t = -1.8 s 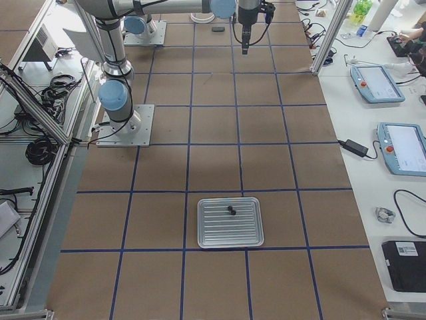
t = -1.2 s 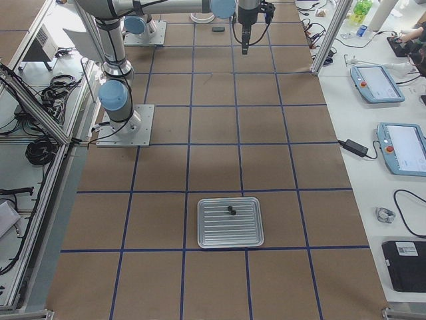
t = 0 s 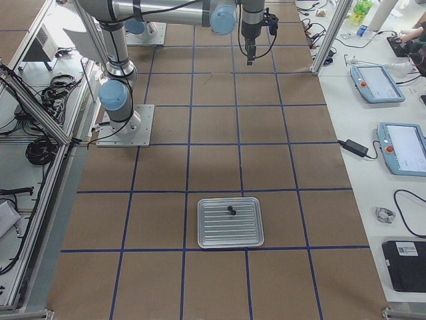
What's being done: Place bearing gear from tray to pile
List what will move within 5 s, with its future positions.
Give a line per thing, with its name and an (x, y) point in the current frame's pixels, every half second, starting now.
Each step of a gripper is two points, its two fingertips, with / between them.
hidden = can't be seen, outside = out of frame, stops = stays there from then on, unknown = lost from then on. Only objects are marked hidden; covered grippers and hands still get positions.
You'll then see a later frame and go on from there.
robot's right gripper: (247, 51)/(249, 65) (249, 74)/(252, 89) (247, 117)/(251, 135) (247, 172)/(253, 191) (246, 194)/(253, 214) (241, 199)/(246, 220) (236, 199)/(241, 219) (236, 200)/(240, 218) (237, 205)/(240, 220) stops

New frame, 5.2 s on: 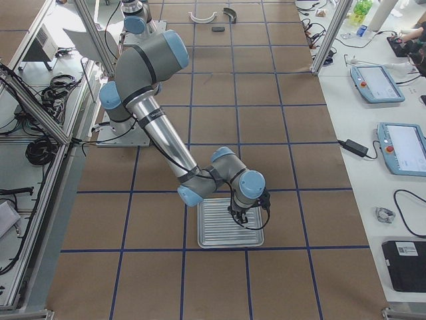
small black bearing gear: (234, 213) hidden hidden hidden hidden hidden (240, 221) (245, 197) (250, 158) (247, 109) (239, 90)
robot's right gripper: (235, 206)/(238, 218) (235, 207)/(237, 218) (233, 208)/(235, 218) (233, 209)/(234, 217) (233, 209)/(235, 217) (234, 211)/(235, 217) (234, 212)/(235, 217) (236, 196)/(237, 201) (250, 151)/(251, 156) (245, 103)/(245, 107) (238, 69)/(237, 72)

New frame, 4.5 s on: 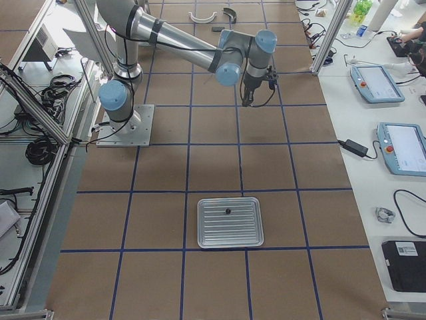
small black bearing gear: (246, 105) (238, 89) (231, 72) (227, 64) stops
robot's left gripper: outside outside outside outside outside/(225, 1) (223, 22)/(224, 31) (220, 48)/(222, 57) (225, 56)/(226, 65) (227, 58)/(227, 67) (227, 60)/(226, 68) (227, 63)/(227, 66)
robot's right gripper: (244, 101)/(244, 104) (237, 68)/(236, 71) (229, 59)/(228, 62) (228, 58)/(223, 66) (236, 62)/(233, 73) (247, 85)/(247, 99) (241, 134)/(244, 152) (234, 174)/(237, 194) (234, 191)/(238, 211) (229, 197)/(232, 214) (226, 201)/(229, 215)

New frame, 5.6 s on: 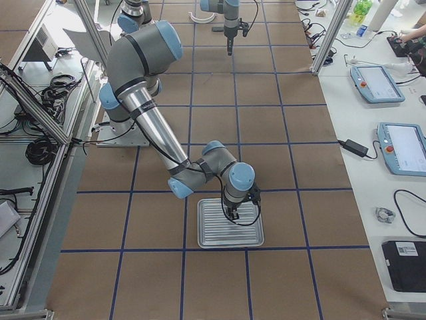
small black bearing gear: (230, 54) (228, 34) (225, 16) (220, 19) (219, 21) (218, 24) hidden hidden hidden hidden hidden
small black bearing gear: (232, 216) (232, 216) (232, 216) (233, 214) (240, 172) (246, 131) (236, 105) (227, 79) (223, 68) stops
robot's left gripper: (230, 53)/(229, 56) (229, 26)/(229, 28) (223, 15)/(223, 18) (219, 18)/(219, 20) (218, 20)/(217, 23) (223, 11)/(222, 19) outside outside outside stops
robot's right gripper: (226, 204)/(229, 217) (227, 206)/(229, 216) (227, 209)/(229, 214) (228, 206)/(229, 211) (237, 175)/(238, 180) (244, 128)/(244, 132) (233, 88)/(233, 91) (226, 70)/(224, 72) (223, 65)/(221, 68) (227, 64)/(224, 71) (238, 66)/(236, 79)

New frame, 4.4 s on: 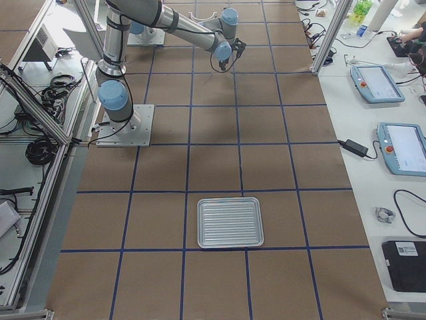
small black bearing gear: (224, 68) (224, 68) (224, 68) (224, 68) (224, 68) (224, 68) (224, 68) (225, 67) (228, 62) (228, 46) (221, 30)
robot's left gripper: outside outside outside/(222, 5) (227, 28)/(228, 37) (224, 54)/(225, 64) (223, 64)/(224, 74) (225, 64)/(225, 73) (225, 68)/(225, 72) (230, 64)/(230, 66) (230, 45)/(230, 47) (225, 27)/(224, 29)
robot's right gripper: (225, 64)/(222, 70) (236, 66)/(233, 78) (241, 46)/(242, 59) (227, 30)/(233, 42) (228, 36)/(231, 49) (231, 39)/(231, 52) (230, 45)/(230, 58) (230, 45)/(230, 57) (234, 45)/(234, 57) stops

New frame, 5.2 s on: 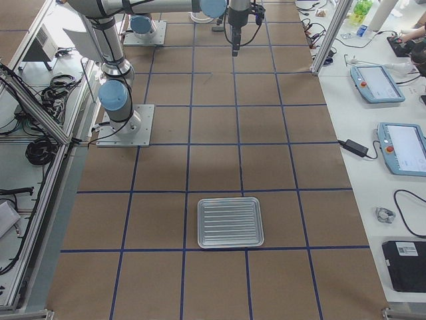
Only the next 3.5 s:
robot's left gripper: (220, 22)/(219, 24) (212, 22)/(212, 24) (211, 23)/(211, 25) (213, 19)/(213, 24) (223, 2)/(222, 11) outside outside outside

